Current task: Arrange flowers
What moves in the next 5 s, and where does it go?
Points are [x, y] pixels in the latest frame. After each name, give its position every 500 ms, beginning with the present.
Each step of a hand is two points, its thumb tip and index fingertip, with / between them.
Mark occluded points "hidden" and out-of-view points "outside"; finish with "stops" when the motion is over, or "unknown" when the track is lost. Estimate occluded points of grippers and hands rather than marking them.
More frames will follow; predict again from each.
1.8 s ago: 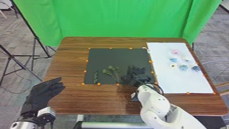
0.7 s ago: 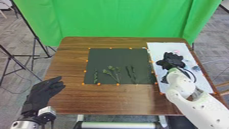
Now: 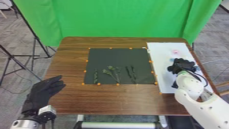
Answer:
white flower: hidden hidden hidden hidden [93, 67] [88, 71] [89, 71] [89, 74] [89, 77] [86, 78] [84, 79]
left hand: [52, 91]/[66, 85] [52, 91]/[66, 85] [52, 91]/[65, 85] [48, 91]/[60, 85] [44, 91]/[56, 84] [46, 87]/[59, 80] [48, 84]/[61, 77] [48, 83]/[61, 77] [49, 83]/[62, 76] [49, 83]/[62, 77] [47, 84]/[60, 78]
right hand: [168, 69]/[175, 61] [168, 69]/[173, 63] [168, 67]/[172, 60] [128, 65]/[130, 58] [94, 70]/[94, 63] [88, 74]/[88, 67] [89, 74]/[88, 67] [89, 76]/[89, 69] [88, 79]/[89, 72] [87, 81]/[87, 73] [81, 84]/[83, 74]

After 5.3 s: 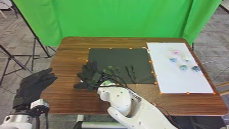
white flower: [83, 80] [86, 77] hidden hidden [91, 76] hidden hidden [93, 75] stops
left hand: [44, 85]/[57, 78] [44, 82]/[57, 75] [45, 83]/[58, 76] [45, 83]/[58, 77] [44, 84]/[57, 77] [46, 85]/[59, 77] [45, 88]/[57, 81] [44, 92]/[56, 84] [48, 91]/[60, 84] [49, 90]/[62, 83] [50, 89]/[63, 83]
right hand: [74, 86]/[78, 75] [77, 87]/[83, 77] [79, 86]/[88, 70] [79, 88]/[88, 73] [80, 90]/[87, 76] [83, 86]/[90, 72] [89, 77]/[94, 65] [106, 66]/[110, 59] [159, 56]/[167, 59] [178, 58]/[186, 57] [179, 64]/[186, 63]

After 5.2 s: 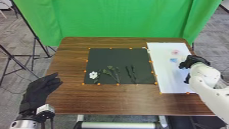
pale teal flower: [184, 67] hidden hidden [142, 59] hidden hidden hidden [101, 65] [101, 67] stops
left hand: [50, 89]/[63, 82] [50, 89]/[63, 82] [50, 89]/[63, 82] [50, 90]/[62, 83] [49, 89]/[62, 82] [51, 86]/[63, 80] [52, 84]/[65, 77] [54, 81]/[67, 75] [54, 81]/[67, 75] [54, 82]/[67, 76] [53, 86]/[66, 80]
right hand: [179, 67]/[186, 65] [180, 68]/[184, 65] [178, 68]/[182, 63] [155, 62]/[158, 58] [123, 60]/[124, 55] [109, 61]/[110, 57] [104, 64]/[106, 59] [99, 66]/[101, 61] [97, 64]/[101, 60] [95, 62]/[102, 58] [116, 60]/[124, 57]

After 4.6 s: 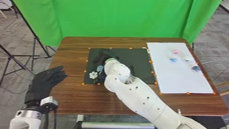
left hand: [54, 82]/[67, 76] [53, 87]/[66, 81] [52, 92]/[64, 86] [54, 92]/[66, 85] [55, 92]/[67, 86] [55, 91]/[68, 85] [56, 90]/[69, 84] [56, 90]/[69, 83] stops
right hand: [94, 62]/[102, 58] [121, 59]/[129, 56] [148, 56]/[157, 54] [178, 66]/[188, 67] [188, 64]/[197, 66] [191, 65]/[199, 66] [189, 67]/[198, 67] [186, 69]/[195, 67] [186, 68]/[193, 66] [185, 68]/[190, 65] [184, 68]/[188, 64]

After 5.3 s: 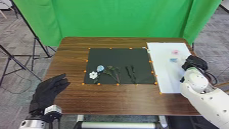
right hand: [183, 68]/[187, 64] [154, 66]/[157, 62] [125, 65]/[127, 60] [107, 65]/[108, 60] [109, 68]/[109, 63] [110, 69]/[110, 64] [107, 69]/[107, 64] [106, 68]/[107, 63] [106, 68]/[108, 62] [108, 69]/[111, 62] [111, 71]/[113, 63]

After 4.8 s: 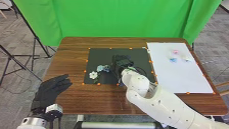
small sky-blue flower: [174, 60] [174, 60] [174, 60] [174, 60] [174, 60] [174, 60] [174, 60] [174, 60] hidden hidden [152, 53]
left hand: [59, 90]/[72, 83] [58, 91]/[71, 84] [56, 92]/[69, 85] [55, 93]/[68, 87] [55, 94]/[67, 88] [57, 91]/[70, 84] [59, 89]/[72, 82] [60, 88]/[73, 82] [60, 88]/[73, 81] [60, 89]/[73, 82] [58, 90]/[71, 83]
right hand: [111, 70]/[114, 62] [111, 73]/[112, 64] [110, 76]/[111, 65] [110, 77]/[112, 65] [113, 73]/[116, 61] [149, 55]/[154, 49] [170, 53]/[177, 49] [171, 58]/[177, 55] [169, 63]/[174, 58] [170, 62]/[173, 58] [151, 57]/[153, 51]

